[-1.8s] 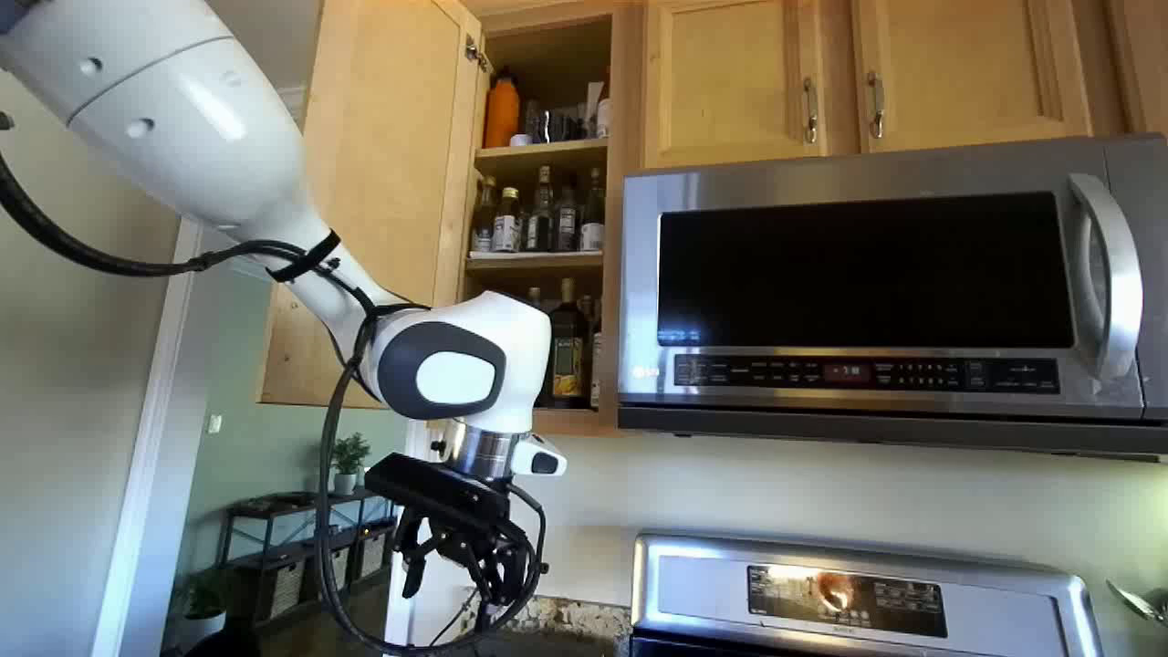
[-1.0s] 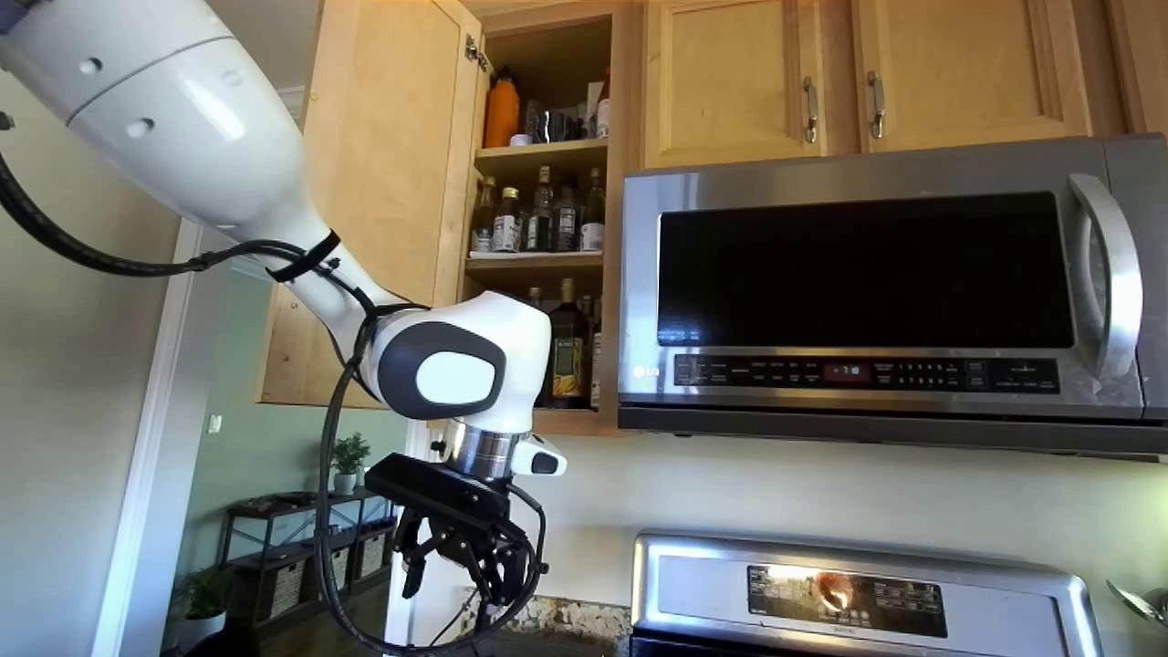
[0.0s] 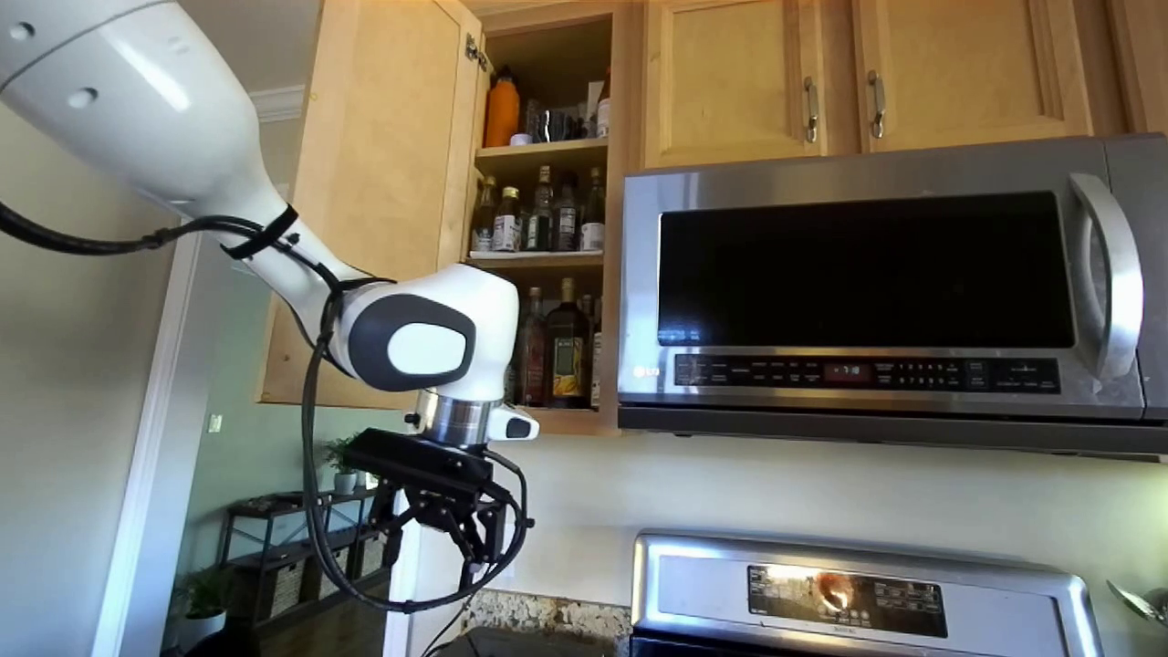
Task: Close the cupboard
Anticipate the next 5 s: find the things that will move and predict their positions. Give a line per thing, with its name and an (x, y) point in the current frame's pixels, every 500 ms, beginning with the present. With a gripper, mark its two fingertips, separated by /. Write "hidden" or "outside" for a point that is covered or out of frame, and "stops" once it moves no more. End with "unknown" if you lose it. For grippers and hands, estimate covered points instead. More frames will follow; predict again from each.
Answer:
gripper: (464, 592)/(395, 570) (435, 532)/(358, 522) (406, 459)/(325, 459) (388, 421)/(304, 423) (370, 407)/(286, 409) (326, 367)/(243, 367) (306, 352)/(227, 354) (291, 357)/(214, 360) (313, 350)/(240, 356) (356, 352)/(287, 362) (369, 368)/(297, 375)

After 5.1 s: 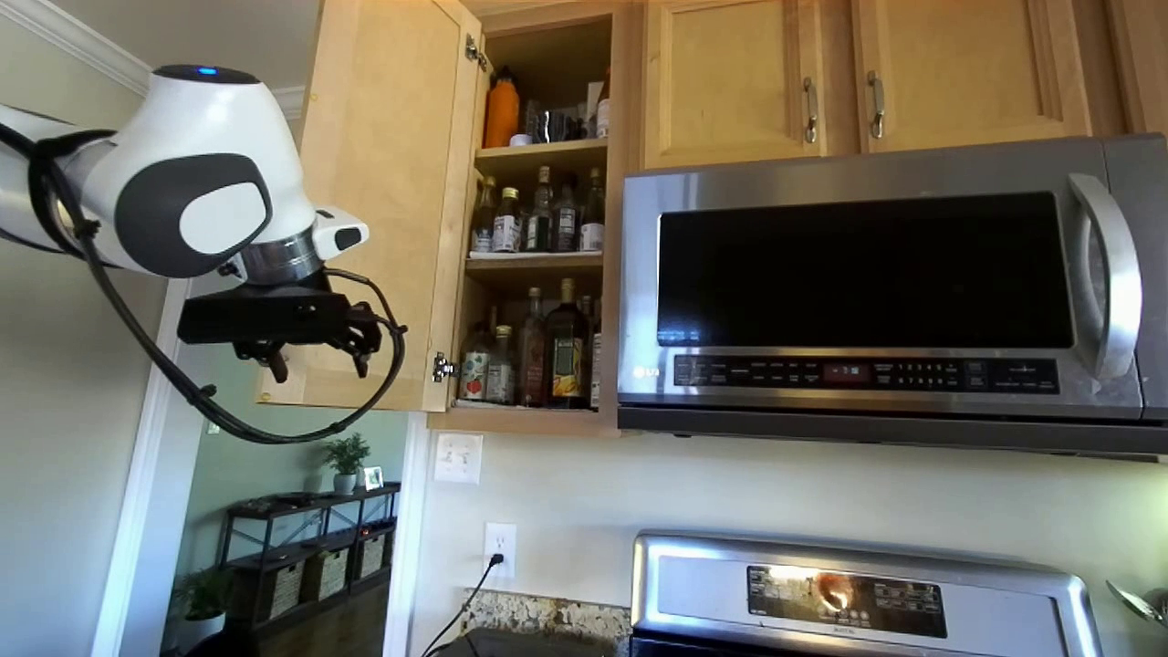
wooden cupboard door: (378, 193) (378, 193) (378, 193) (378, 193) (378, 193) (383, 192) (406, 189) (433, 187) stops
gripper: (361, 372)/(287, 377) (302, 377)/(220, 378) (283, 363)/(204, 370) (300, 360)/(228, 369) (320, 362)/(251, 372) (340, 356)/(274, 370) (389, 353)/(326, 371) (452, 338)/(390, 361) (476, 354)/(410, 387) (377, 400)/(323, 415) (272, 371)/(260, 374)

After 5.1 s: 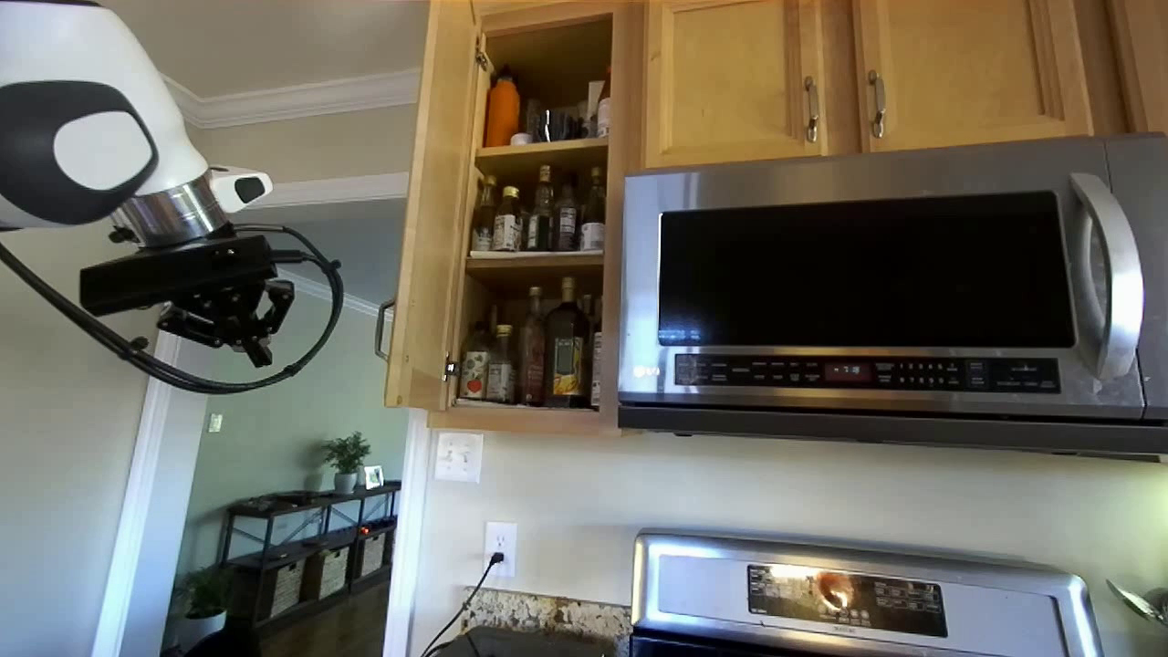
wooden cupboard door: (434, 186) (434, 186) (434, 186) (440, 186) (446, 185) (451, 184) (451, 184) (452, 184) (455, 184) (475, 189) (495, 194)
gripper: (266, 361)/(263, 362) (298, 342)/(295, 343) (349, 339)/(347, 340) (401, 331)/(399, 332) (464, 315)/(461, 317) (410, 365)/(400, 369) (349, 309)/(297, 324) (376, 289)/(310, 313) (416, 296)/(358, 317) (467, 273)/(414, 297) (524, 268)/(471, 293)

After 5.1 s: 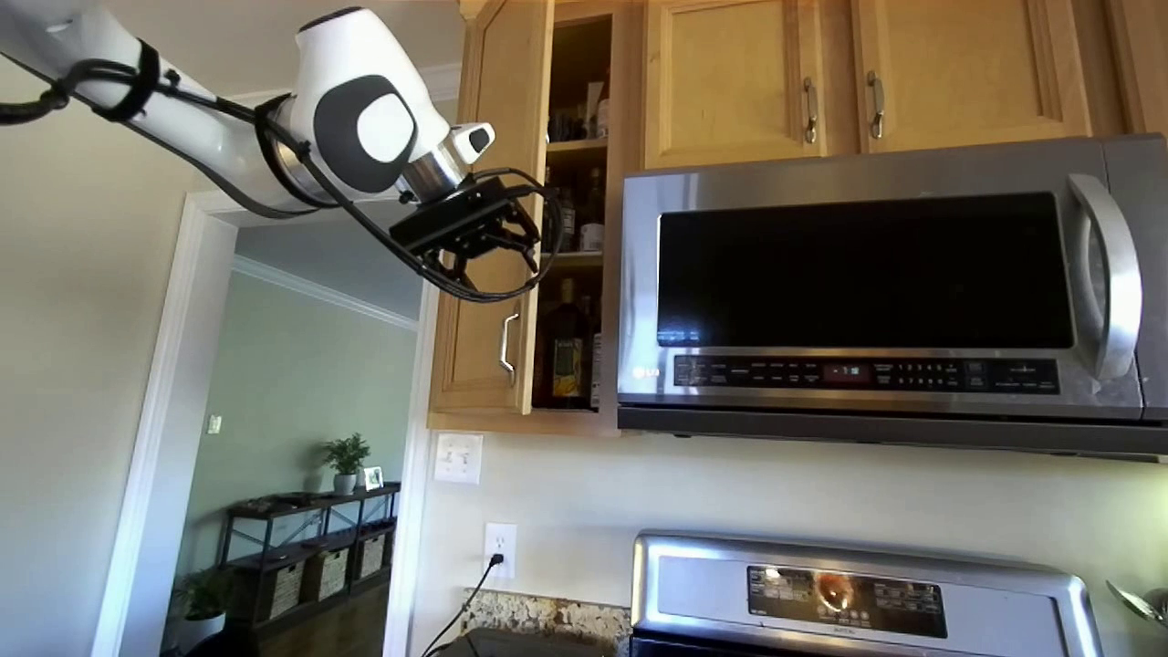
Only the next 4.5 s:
wooden cupboard door: (498, 195) (498, 195) (498, 195) (498, 195) (505, 197) (520, 203) (527, 208) stops
gripper: (533, 270)/(480, 295) (517, 300)/(460, 321) (481, 292)/(451, 302) (484, 311)/(483, 311) (506, 323)/(504, 324) (534, 326)/(532, 326) (556, 330)/(553, 331) (549, 345)/(523, 350) (523, 381)/(465, 381) (484, 456)/(418, 448)

